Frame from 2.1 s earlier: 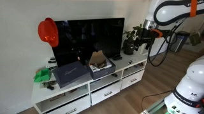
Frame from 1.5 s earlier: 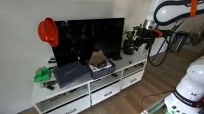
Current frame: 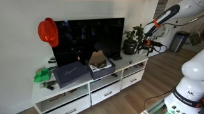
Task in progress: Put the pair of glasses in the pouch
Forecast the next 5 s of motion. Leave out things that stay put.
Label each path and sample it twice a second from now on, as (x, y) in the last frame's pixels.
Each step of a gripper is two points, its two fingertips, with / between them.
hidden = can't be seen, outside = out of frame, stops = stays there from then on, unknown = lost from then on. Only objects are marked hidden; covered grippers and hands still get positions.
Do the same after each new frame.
gripper: (147, 55)/(138, 54) (146, 59)/(138, 58) (145, 59)/(138, 57) (139, 55)/(132, 54) (135, 57)/(129, 56) (135, 60)/(129, 59) (134, 61)/(128, 60) (133, 62)/(127, 61) (132, 62)/(127, 61) (130, 62)/(128, 62) (129, 59)/(127, 59)

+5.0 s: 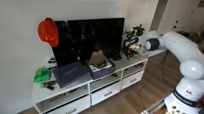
pair of glasses: (128, 60) (124, 55) (122, 55) (120, 55) (119, 57) (117, 56) stops
gripper: (129, 59)/(127, 59) (125, 55)/(124, 55) (122, 55)/(121, 54) (122, 55)/(121, 54) (121, 56)/(120, 55) (119, 56)/(118, 55) (118, 56)/(117, 54) (119, 57)/(117, 54) (120, 57)/(117, 53) (122, 56)/(119, 52) (125, 54)/(121, 50)

